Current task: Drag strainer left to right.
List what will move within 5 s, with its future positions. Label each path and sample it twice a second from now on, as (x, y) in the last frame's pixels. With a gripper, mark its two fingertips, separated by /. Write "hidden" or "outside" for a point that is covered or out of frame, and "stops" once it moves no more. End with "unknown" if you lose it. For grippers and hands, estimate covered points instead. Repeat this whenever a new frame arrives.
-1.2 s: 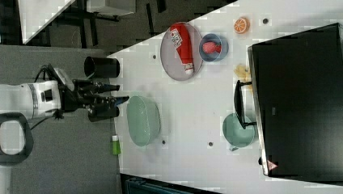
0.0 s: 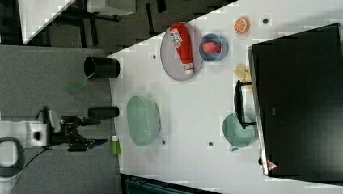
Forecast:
green oval strainer: (144, 121) (144, 121) (144, 121) (144, 121) (145, 120) (146, 119) (153, 118) (165, 116) (176, 114) (185, 115) (192, 116)
black robot gripper: (101, 123)/(108, 140) (106, 126)/(112, 144) (125, 115)/(129, 133) (143, 111)/(146, 132) (148, 109)/(151, 131) (150, 107)/(152, 129) (158, 105)/(159, 127) (170, 103)/(171, 126) (183, 100)/(183, 125) (195, 101)/(194, 126) (206, 102)/(204, 128)

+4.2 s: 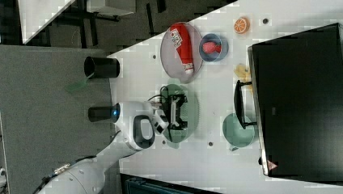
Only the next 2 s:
green oval strainer: (180, 114) (187, 115) (195, 117) (199, 117) (199, 117)
black robot gripper: (187, 100)/(187, 125) (198, 101)/(197, 127) (209, 102)/(207, 129) (199, 104)/(198, 129) (160, 106)/(166, 129)

